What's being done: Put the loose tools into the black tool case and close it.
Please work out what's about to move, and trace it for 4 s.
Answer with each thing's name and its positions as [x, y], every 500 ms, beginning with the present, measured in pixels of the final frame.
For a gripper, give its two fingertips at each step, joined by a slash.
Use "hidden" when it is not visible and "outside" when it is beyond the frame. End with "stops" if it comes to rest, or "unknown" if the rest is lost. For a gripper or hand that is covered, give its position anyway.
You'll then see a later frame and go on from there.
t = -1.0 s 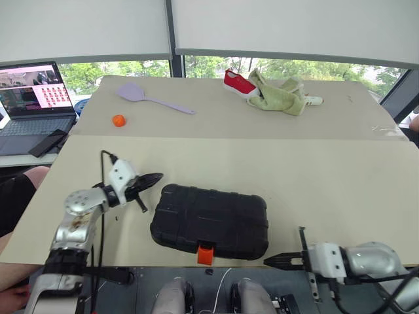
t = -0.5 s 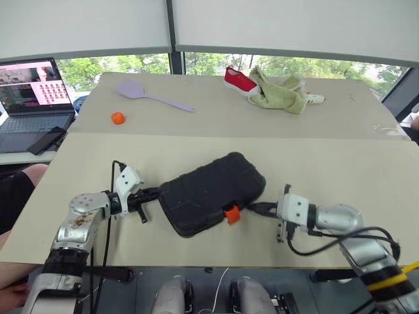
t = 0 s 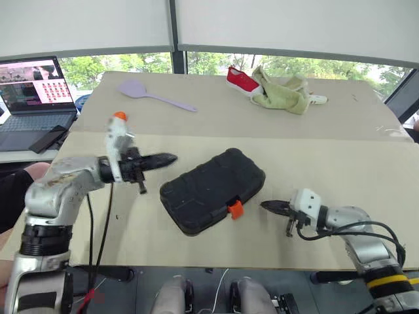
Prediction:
left gripper: [177, 156]/[177, 158] [226, 188]/[227, 190] [226, 190]/[226, 192] [223, 188]/[223, 190] [222, 187]/[222, 189] [223, 188]/[223, 190] [209, 189]/[211, 193] [150, 194]/[162, 207] [98, 205]/[118, 226]
right gripper: [261, 205]/[261, 203] [249, 221]/[249, 219] [235, 218]/[235, 216] [231, 211]/[231, 209] [227, 201]/[228, 199] [228, 203]/[228, 201] [235, 211]/[236, 207] [267, 210]/[274, 193] [293, 209]/[304, 183]

